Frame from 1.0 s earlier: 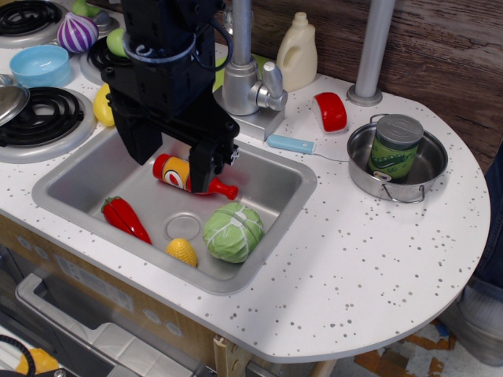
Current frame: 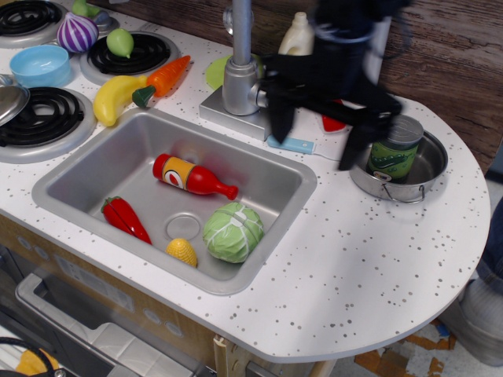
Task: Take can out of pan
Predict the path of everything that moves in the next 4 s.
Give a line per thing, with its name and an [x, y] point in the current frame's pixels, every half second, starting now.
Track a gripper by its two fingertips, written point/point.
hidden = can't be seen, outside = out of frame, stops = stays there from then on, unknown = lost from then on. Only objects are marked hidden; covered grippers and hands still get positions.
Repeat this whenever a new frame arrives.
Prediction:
green can of peas: [394, 151] [394, 151] [394, 151] [394, 151] [393, 150] [390, 147] [408, 121] [378, 140] [344, 206]
black robot gripper: [280, 142]/[344, 169] [371, 130]/[433, 156] [391, 119]/[446, 142] [376, 122]/[428, 143] [369, 133]/[420, 153] [367, 133]/[415, 153] [386, 104]/[435, 127] [353, 121]/[412, 145] [316, 193]/[376, 213]

